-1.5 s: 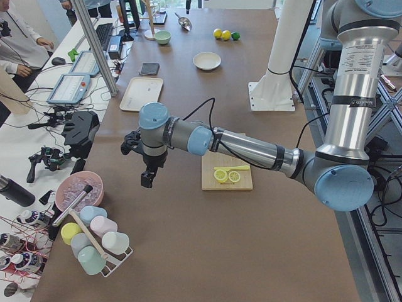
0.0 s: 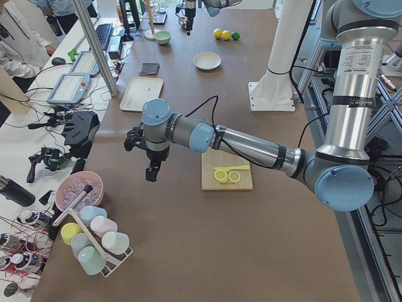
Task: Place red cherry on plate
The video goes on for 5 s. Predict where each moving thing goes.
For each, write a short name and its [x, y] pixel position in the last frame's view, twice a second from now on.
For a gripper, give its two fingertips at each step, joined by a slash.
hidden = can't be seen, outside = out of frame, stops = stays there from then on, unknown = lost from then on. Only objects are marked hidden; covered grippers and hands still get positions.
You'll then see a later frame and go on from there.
cream round plate: [207, 61] [207, 61] [207, 61] [206, 62] [204, 64] [202, 66] [200, 70] [197, 78] [194, 86] [193, 90] [192, 91]
left gripper: [151, 181]/[154, 176] [152, 181]/[155, 175] [153, 180]/[156, 175] [154, 178]/[157, 173] [157, 172]/[160, 167] [160, 166]/[163, 160] [172, 160]/[175, 154] [192, 153]/[196, 148] [212, 146]/[217, 142] [224, 144]/[231, 140] [229, 147]/[236, 144]
right gripper: [188, 35]/[189, 33] [194, 43]/[195, 40] [200, 51]/[200, 48] [204, 57]/[204, 54] [203, 57]/[203, 55] [202, 58]/[202, 56] [201, 62]/[200, 60] [199, 70]/[199, 67] [198, 78]/[197, 75] [196, 82]/[197, 79] [195, 82]/[197, 79]

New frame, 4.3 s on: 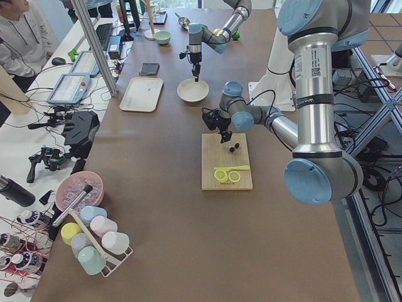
pair of dark red cherries: [234, 148] [234, 148] [234, 148] [234, 148] [234, 148] [234, 148] [231, 135] [215, 106] [202, 92] [195, 93] [189, 94]
left gripper: [222, 142]/[229, 139] [227, 145]/[233, 142] [232, 149]/[238, 145] [234, 150]/[240, 147] [233, 150]/[240, 147] [233, 149]/[239, 147] [230, 136]/[235, 134] [214, 108]/[219, 106] [202, 92]/[207, 89] [198, 90]/[203, 87] [194, 88]/[199, 85]
right gripper: [197, 82]/[197, 79] [195, 82]/[197, 79] [194, 82]/[197, 78] [193, 80]/[197, 76] [193, 76]/[197, 72] [192, 71]/[197, 68] [192, 64]/[197, 61] [195, 55]/[200, 52] [197, 48]/[203, 46] [197, 44]/[204, 43] [197, 40]/[204, 39]

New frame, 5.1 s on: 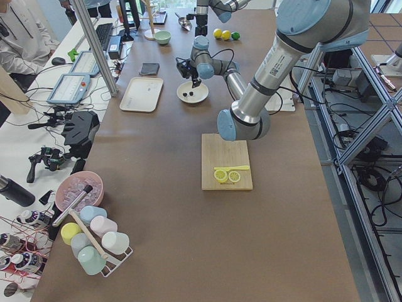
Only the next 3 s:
left gripper: [193, 87]/[198, 84] [175, 103]/[180, 98] [157, 118]/[162, 112] [144, 138]/[151, 129] [145, 167]/[152, 158] [157, 202]/[162, 198] [158, 204]/[163, 200]
right gripper: [197, 39]/[204, 38] [196, 32]/[201, 30] [194, 24]/[197, 22] outside outside outside outside

